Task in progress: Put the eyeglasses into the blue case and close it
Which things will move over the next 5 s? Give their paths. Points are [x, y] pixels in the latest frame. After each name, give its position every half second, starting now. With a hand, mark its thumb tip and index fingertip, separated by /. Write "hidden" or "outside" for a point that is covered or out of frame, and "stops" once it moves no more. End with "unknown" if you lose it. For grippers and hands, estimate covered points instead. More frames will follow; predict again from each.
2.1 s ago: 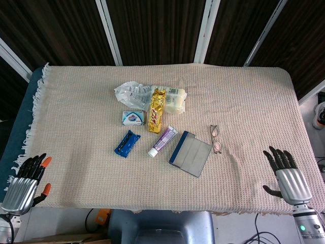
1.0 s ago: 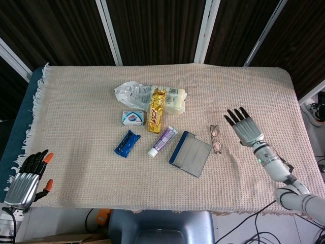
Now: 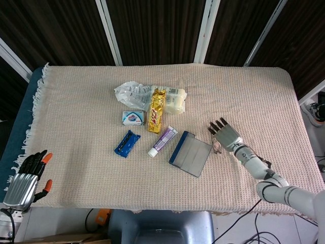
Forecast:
thin-framed eyeglasses: [216, 139] [219, 142] [222, 145] [223, 145] [224, 146] [225, 148] [226, 148] [220, 146] [205, 151] [191, 154] [187, 155]
right robot hand: [217, 140]/[208, 129] [225, 143]/[217, 131] [232, 148]/[223, 136] [229, 152]/[218, 138] [225, 151]/[218, 139] [225, 149]/[219, 139] [225, 148]/[220, 141] [220, 146]/[216, 140] [205, 151]/[200, 145] [191, 153]/[186, 147] [188, 154]/[181, 146]

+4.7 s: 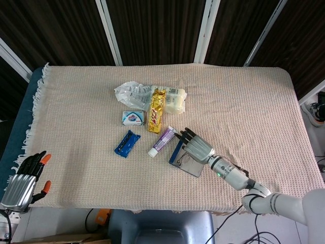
thin-framed eyeglasses: [187, 155] [187, 155] [186, 155] [186, 155] [186, 154] [185, 153] [184, 153] [184, 152] [182, 151] stops
right robot hand: [188, 154]/[183, 147] [189, 154]/[181, 146] [192, 155]/[179, 141] [194, 155]/[176, 136] [185, 151]/[173, 139] [181, 149]/[174, 142] [179, 148]/[173, 142] [178, 148]/[172, 142] [178, 146]/[169, 139] [185, 151]/[171, 137] [200, 161]/[186, 145]

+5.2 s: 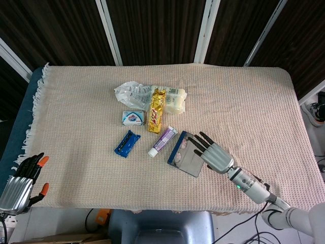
thin-framed eyeglasses: [181, 150] [181, 150] [181, 150] [180, 150] [178, 149] [175, 147] [171, 144] [172, 144] [177, 145] [196, 160] [195, 163]
blue folding glasses case: [189, 154] [189, 154] [189, 154] [188, 154] [186, 152] [181, 150] [176, 146] [175, 146] [179, 146] [198, 162] [193, 163]
right robot hand: [208, 166]/[194, 151] [208, 166]/[199, 153] [205, 164]/[196, 155] [203, 162]/[194, 152] [201, 161]/[192, 152] [197, 158]/[189, 148] [190, 154]/[182, 143] [187, 153]/[180, 145] [190, 153]/[184, 146] [207, 169]/[202, 164] [203, 166]/[198, 160]

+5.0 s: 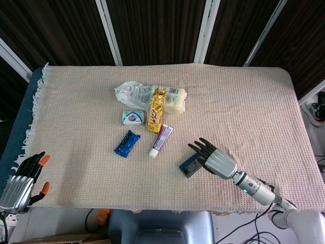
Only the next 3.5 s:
right robot hand: [203, 166]/[198, 160] [197, 161]/[193, 156] [197, 158]/[188, 150] [199, 161]/[185, 148] [204, 166]/[187, 150] [202, 166]/[187, 152] [200, 163]/[185, 149] [203, 163]/[184, 144]

